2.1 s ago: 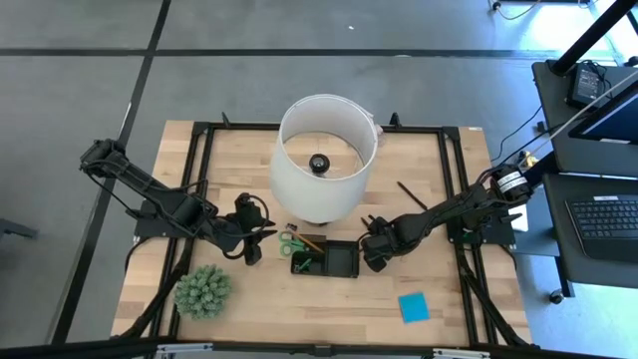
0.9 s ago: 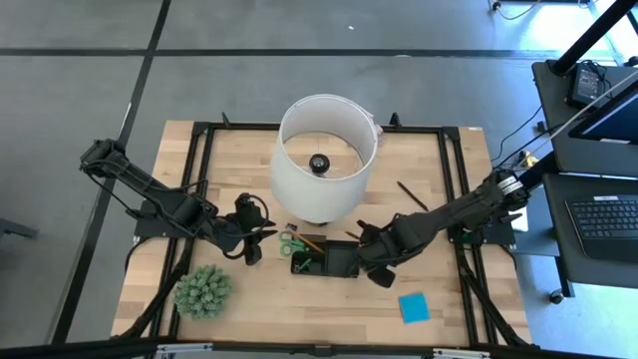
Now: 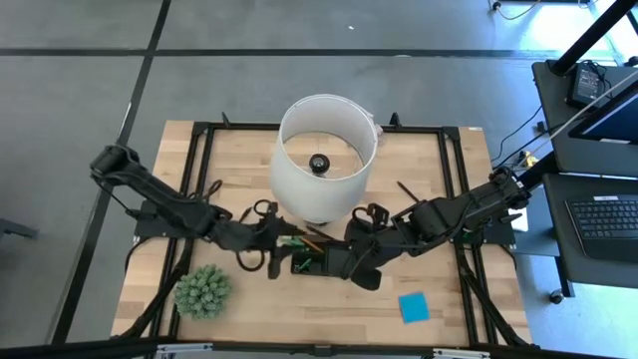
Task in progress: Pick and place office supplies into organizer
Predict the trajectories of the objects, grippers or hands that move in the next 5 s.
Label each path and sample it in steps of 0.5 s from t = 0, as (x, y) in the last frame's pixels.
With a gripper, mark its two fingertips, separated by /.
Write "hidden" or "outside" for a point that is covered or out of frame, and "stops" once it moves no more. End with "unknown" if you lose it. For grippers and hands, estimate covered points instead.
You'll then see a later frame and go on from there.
black pen: (323, 234) (313, 241) (312, 254) (311, 262) (305, 261) (301, 251) (298, 237) (299, 238) (299, 239) (300, 240) (301, 247)
robot's left gripper: (307, 235)/(307, 247) (311, 254)/(309, 267) (307, 264)/(304, 276) (304, 264)/(300, 278) (288, 242)/(291, 254) (285, 228)/(287, 233) (283, 244)/(283, 246) (285, 249)/(284, 250) (294, 245)/(293, 244) (298, 241)/(297, 240) (297, 238)/(297, 238)
robot's right gripper: (350, 251)/(350, 248) (335, 257)/(336, 254) (331, 267)/(331, 264) (326, 276)/(326, 273) (326, 276)/(326, 273) (321, 264)/(322, 261) (320, 261)/(321, 258) (320, 262)/(321, 259) (322, 267)/(322, 264) (321, 273)/(322, 271) (321, 274)/(322, 271)

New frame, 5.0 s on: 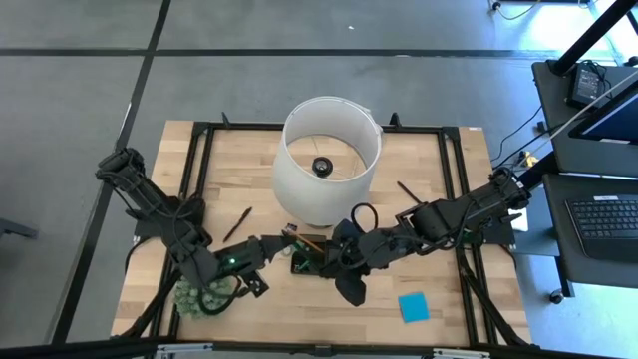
white table lamp: (326, 164) (326, 164) (326, 164) (326, 164) (326, 164) (326, 164) (326, 164) (326, 164) (324, 159) (317, 148) (316, 145)
black pen: (301, 247) (300, 253) (299, 261) (299, 260) (297, 267) (299, 267) (299, 267) (302, 268) (307, 263) (309, 246) (309, 240)
robot's left gripper: (297, 238)/(297, 238) (295, 238)/(295, 238) (289, 243)/(289, 245) (289, 253)/(289, 256) (293, 269)/(293, 272) (296, 269)/(297, 272) (296, 269)/(297, 273) (296, 269)/(297, 273) (294, 269)/(295, 281) (287, 253)/(288, 266) (286, 253)/(288, 266)
robot's right gripper: (321, 274)/(322, 271) (319, 284)/(320, 275) (326, 287)/(321, 265) (324, 281)/(315, 258) (322, 276)/(315, 254) (317, 277)/(311, 260) (315, 273)/(313, 265) (314, 269)/(313, 266) (318, 268)/(317, 264) (317, 251)/(317, 248) (322, 244)/(322, 241)

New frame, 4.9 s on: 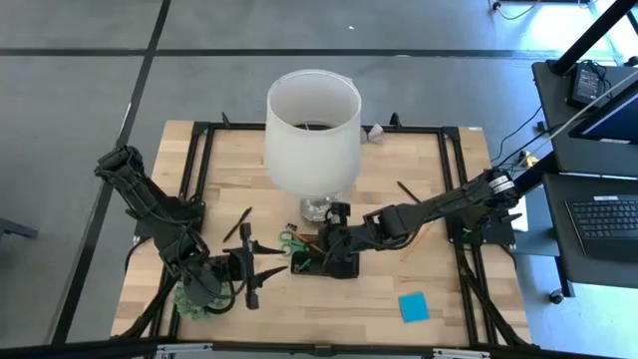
white table lamp: (313, 142) (328, 160) stops
robot's left gripper: (286, 253)/(288, 266) (286, 251)/(288, 264) (286, 251)/(288, 264) (286, 251)/(288, 264) (286, 252)/(288, 264) (286, 252)/(288, 264) (287, 251)/(288, 264) (294, 230)/(297, 241) (282, 219)/(285, 229) (258, 210)/(262, 219) (254, 211)/(257, 220)
robot's right gripper: (320, 243)/(320, 240) (322, 246)/(322, 243) (324, 250)/(325, 246) (324, 253)/(324, 245) (325, 252)/(325, 241) (345, 258)/(345, 247) (366, 258)/(366, 247) (384, 246)/(385, 236) (389, 241)/(389, 231) (389, 240)/(388, 230) (385, 228)/(386, 218)

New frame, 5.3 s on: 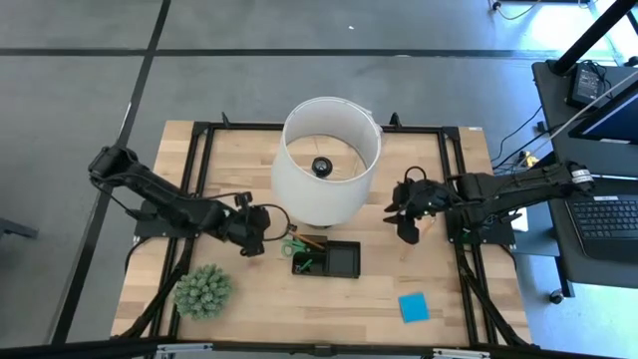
small dark pencil sharpener: (291, 227) (291, 227) (291, 227) (292, 227) (293, 227) (295, 227) (291, 227) (281, 227) (269, 229) (275, 250) (286, 274)
robot's left gripper: (265, 217)/(267, 226) (279, 215)/(279, 225) (289, 222)/(288, 231) (292, 226)/(291, 235) (294, 226)/(293, 234) (294, 229)/(294, 232) (296, 231)/(296, 231) (279, 223)/(279, 223) (270, 226)/(270, 226) (273, 242)/(273, 242) (286, 276)/(286, 276)

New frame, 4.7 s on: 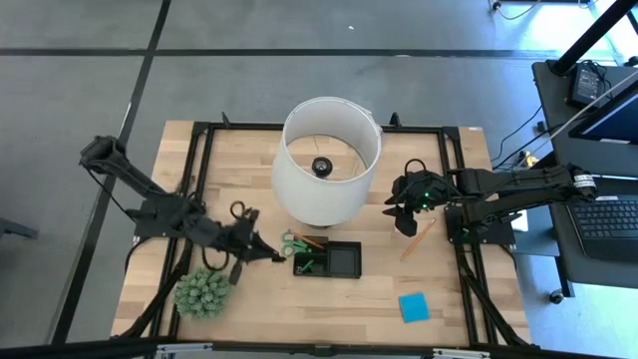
small dark pencil sharpener: (279, 259) (290, 284) (298, 275) (300, 269) stops
robot's left gripper: (279, 255)/(279, 255) (289, 280)/(289, 280) (298, 274)/(298, 274) (303, 266)/(303, 266) (304, 263)/(304, 264) (303, 267)/(304, 271) (287, 281)/(287, 285) (257, 255)/(258, 257) (261, 240)/(262, 242) (257, 219)/(263, 224) (254, 208)/(260, 214)

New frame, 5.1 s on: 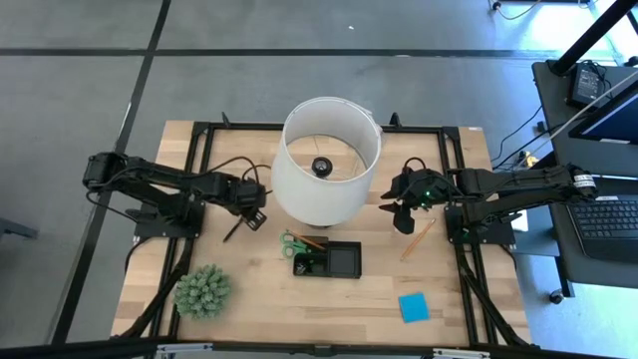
black pen: (237, 224) (237, 224) (237, 224) (236, 223) (238, 226) (247, 235) (259, 244) (266, 248) (273, 252) (283, 251) (294, 247)
robot's left gripper: (248, 208)/(254, 214) (243, 207)/(249, 214) (243, 209)/(249, 216) (246, 213)/(248, 216) (248, 217)/(250, 218) (254, 224)/(255, 225) (269, 234)/(269, 235) (274, 232)/(273, 233) (288, 258)/(288, 260) (298, 247)/(299, 249) (309, 241)/(310, 243)
robot's right gripper: (379, 208)/(381, 199) (378, 206)/(380, 196) (378, 206)/(380, 196) (378, 206)/(380, 196) (378, 206)/(380, 196) (378, 206)/(380, 196) (379, 206)/(380, 197) (377, 211)/(378, 202) (376, 229)/(376, 220) stops

